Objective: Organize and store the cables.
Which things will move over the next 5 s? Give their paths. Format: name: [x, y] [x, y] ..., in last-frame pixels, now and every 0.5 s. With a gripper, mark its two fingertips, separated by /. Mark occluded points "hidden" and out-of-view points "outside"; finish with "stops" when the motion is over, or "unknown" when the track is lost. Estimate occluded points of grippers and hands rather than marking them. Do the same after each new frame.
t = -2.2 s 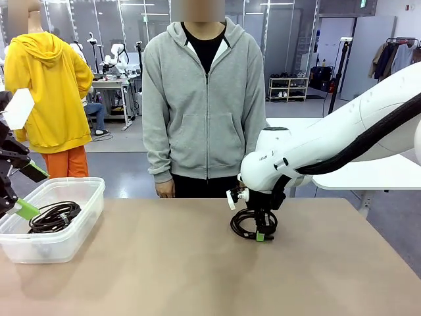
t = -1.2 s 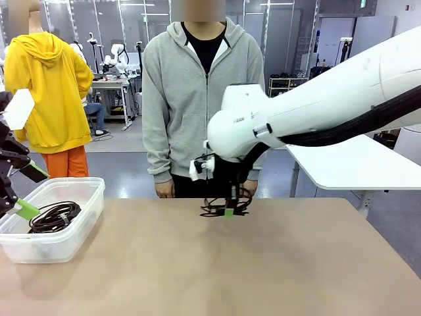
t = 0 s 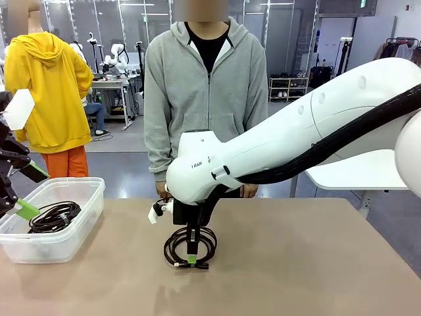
robot's left gripper: [33, 215]/[43, 180] [60, 237]/[74, 201] [121, 241]/[130, 209] [162, 251]/[167, 222] [178, 253]/[179, 227] [187, 254]/[186, 229] [186, 253]/[185, 229] [189, 263]/[188, 238] [195, 273]/[192, 247] [194, 269]/[194, 266] [194, 267]/[194, 265]
robot's right gripper: [193, 251]/[191, 265] [196, 227]/[192, 242] [241, 190]/[242, 205] [303, 200]/[305, 215] [348, 198]/[351, 217] [351, 201]/[358, 224] [355, 200]/[362, 224] stops

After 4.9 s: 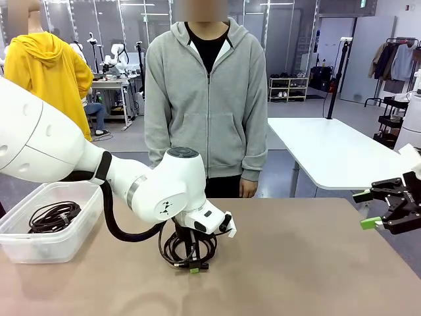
coiled black cable: [190, 248] [184, 227] [168, 207] [150, 197] [148, 200] [98, 160] [55, 165] [52, 188] [53, 208] stops
robot's left gripper: [195, 266]/[194, 266] [193, 256]/[193, 253] [173, 214]/[173, 211] [143, 215]/[144, 211] [143, 213]/[145, 209] [85, 179]/[88, 176] [47, 184]/[49, 180] [44, 206]/[46, 203] [45, 218]/[48, 210] [44, 217]/[50, 199] [42, 213]/[49, 192]

